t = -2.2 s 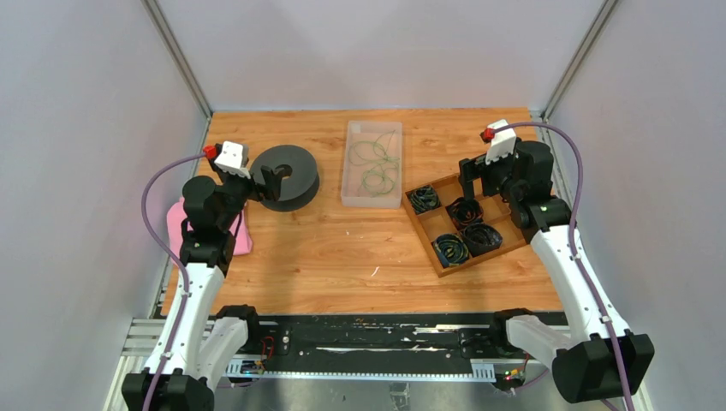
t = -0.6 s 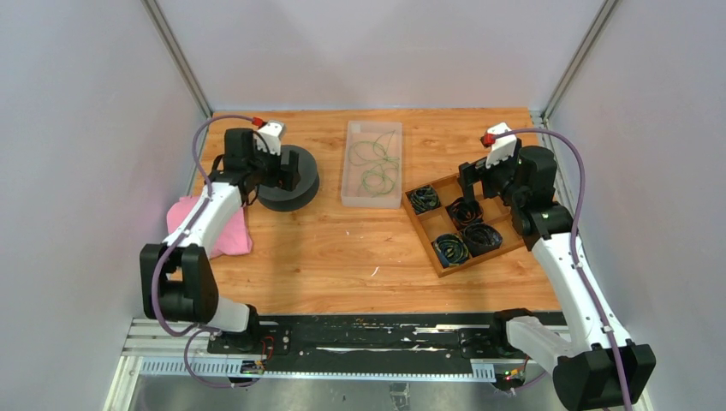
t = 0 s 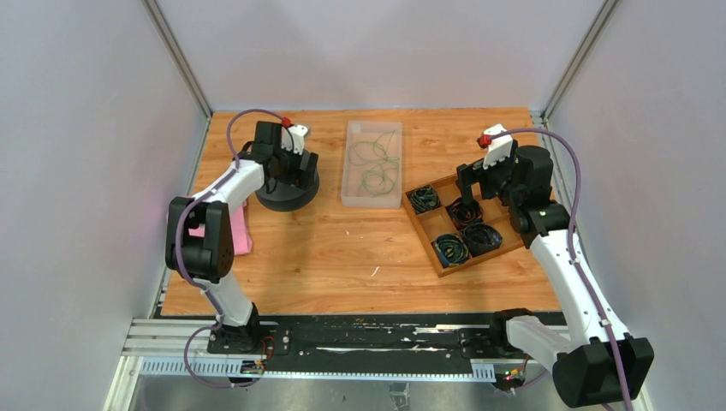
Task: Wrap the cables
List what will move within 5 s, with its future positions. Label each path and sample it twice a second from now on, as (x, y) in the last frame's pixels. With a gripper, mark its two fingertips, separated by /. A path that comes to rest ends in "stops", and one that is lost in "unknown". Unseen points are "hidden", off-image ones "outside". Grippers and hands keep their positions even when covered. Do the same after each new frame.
dark grey cable spool: (286, 179) (287, 182) (287, 197) (296, 221) (323, 236) (340, 245) stops
robot's left gripper: (288, 174)/(314, 183) (292, 177)/(317, 187) (290, 197)/(311, 210) (298, 223)/(313, 242) (330, 246)/(334, 271) (344, 247)/(347, 278) (337, 214)/(345, 244) (332, 211)/(342, 238) (332, 213)/(341, 240) (331, 213)/(341, 240) (319, 200)/(336, 225)
robot's right gripper: (457, 180)/(489, 164) (456, 181)/(488, 165) (455, 183)/(486, 167) (452, 186)/(482, 170) (452, 187)/(481, 170) (427, 186)/(451, 168) (387, 163)/(399, 146) (386, 174)/(393, 158) (391, 164)/(395, 153) (392, 157)/(393, 151) (390, 146)/(390, 146)

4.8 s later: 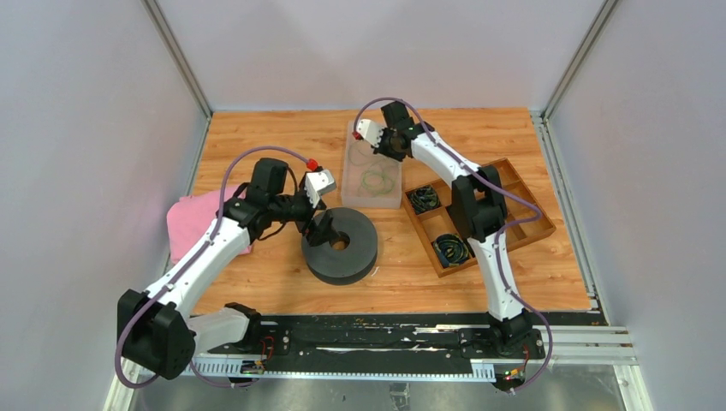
thin green cable: (373, 163) (378, 145) (400, 122) (405, 175) (402, 224) (404, 231) (403, 245) (402, 255) stops
robot's left gripper: (326, 209)/(340, 235) (307, 185)/(330, 208) (314, 166)/(337, 191) (351, 174)/(363, 203) (350, 184)/(357, 217) (352, 159)/(364, 191) (339, 206)/(344, 240) (336, 244)/(329, 277) (339, 251)/(331, 283) (346, 242)/(340, 275) (343, 249)/(337, 278)
robot's right gripper: (392, 154)/(392, 153) (394, 97)/(394, 97) (424, 40)/(424, 40) (435, 69)/(435, 69) (413, 129)/(413, 129) (446, 92)/(446, 92) (437, 153)/(437, 153) (433, 171)/(433, 171) stops

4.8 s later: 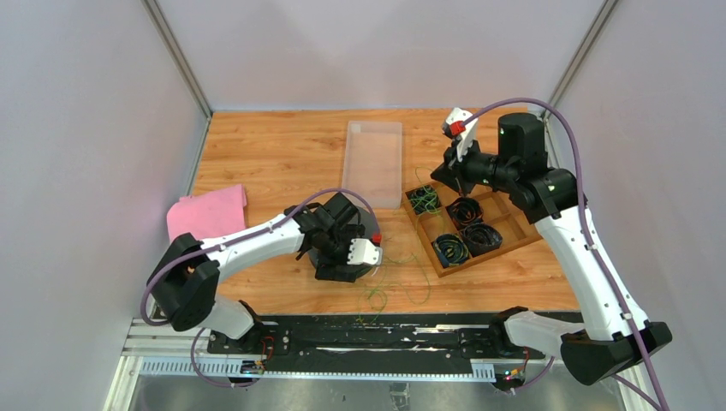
dark grey cable spool: (343, 244) (344, 243) (348, 236) (356, 236) (356, 231) (354, 230) (352, 228) (343, 227) stops
robot's left gripper: (343, 247)/(337, 279) (343, 252)/(341, 278) (345, 239)/(350, 263) (353, 236)/(359, 246) (352, 229)/(357, 234) (348, 228)/(353, 228) (346, 226)/(350, 224) (340, 226)/(346, 224) (331, 226)/(341, 229) (307, 207)/(326, 218) (333, 163)/(349, 185)
robot's right gripper: (432, 174)/(432, 174) (432, 174)/(432, 174) (430, 167)/(430, 167) (429, 162)/(430, 162) (428, 162)/(428, 162) (428, 162)/(428, 162) (426, 163)/(426, 163) (425, 164)/(425, 164) (424, 164)/(424, 164) (415, 166)/(415, 166) (402, 140)/(402, 140)

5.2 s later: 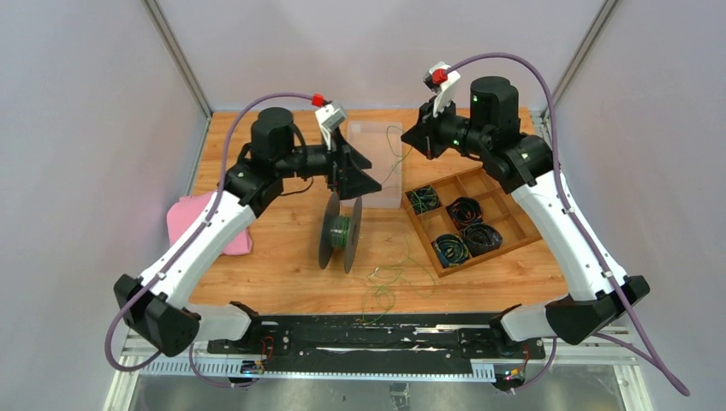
dark grey cable spool: (340, 232) (339, 235) (338, 239) (337, 242) (336, 246) (335, 250) (334, 253) stops
thin green cable: (397, 246) (397, 246) (397, 246) (397, 246) (400, 251) (399, 256) (398, 259) (398, 260) (398, 262) stops
robot's left gripper: (372, 166)/(382, 186) (394, 160)/(402, 172) (400, 161)/(403, 167) (401, 169)/(402, 170) (372, 171)/(372, 172) (356, 197)/(356, 197) (367, 204)/(367, 205) (366, 205)/(366, 205) (364, 204)/(364, 204) (363, 210)/(363, 210) (366, 218)/(366, 218)
robot's right gripper: (402, 137)/(402, 137) (403, 135)/(403, 134) (402, 138)/(402, 138) (403, 139)/(403, 139) (423, 156)/(423, 156) (416, 202)/(419, 196) (397, 185)/(403, 169) (380, 179)/(389, 164) (382, 196)/(387, 186) (378, 200)/(382, 185) (376, 214)/(373, 196)

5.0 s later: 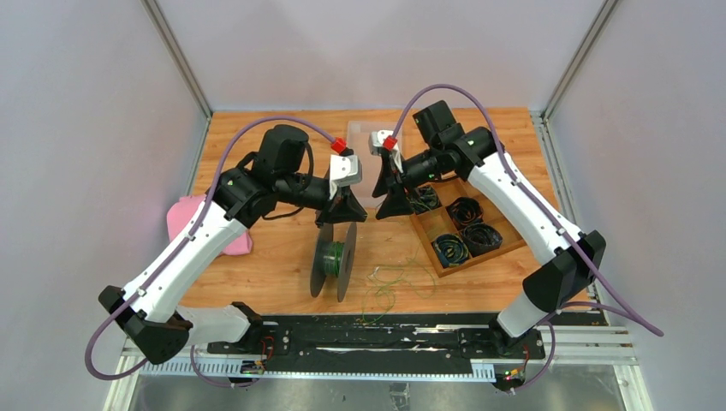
dark grey cable spool: (332, 259) (332, 259) (332, 259) (332, 259) (333, 259) (335, 259) (331, 262) (326, 265) (321, 268) (317, 270) (314, 264)
robot's left gripper: (367, 218)/(367, 219) (365, 217)/(365, 218) (361, 213)/(361, 215) (325, 199)/(341, 230) (317, 233)/(329, 250) (330, 237)/(334, 242) (334, 232)/(339, 240) (327, 238)/(336, 255) (325, 239)/(334, 257) (326, 238)/(332, 248) (325, 237)/(326, 239)
robot's right gripper: (376, 216)/(372, 198) (378, 217)/(376, 209) (381, 217)/(381, 217) (382, 214)/(382, 214) (378, 212)/(378, 212) (380, 212)/(380, 212) (379, 226)/(379, 226) (365, 234)/(365, 234) (359, 241)/(359, 241) stops

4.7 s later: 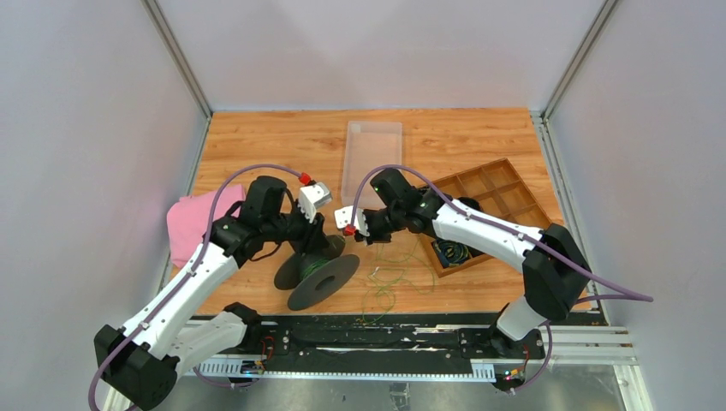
dark grey cable spool: (315, 270) (313, 259) (311, 250) (313, 244) stops
robot's left gripper: (326, 238)/(330, 243) (323, 235)/(323, 235) (307, 212)/(307, 213) (309, 210)/(312, 211) (301, 204)/(320, 212) (289, 215)/(310, 229) (293, 217)/(311, 232) (296, 216)/(311, 225) (300, 214)/(315, 222) stops
robot's right gripper: (356, 241)/(356, 240) (359, 237)/(359, 236) (351, 213)/(351, 213) (355, 211)/(355, 211) (354, 206)/(354, 206) (346, 204)/(346, 204) (340, 202)/(340, 202) (337, 203)/(337, 203) (334, 208)/(334, 208) (333, 213)/(333, 213) (333, 215)/(333, 215)

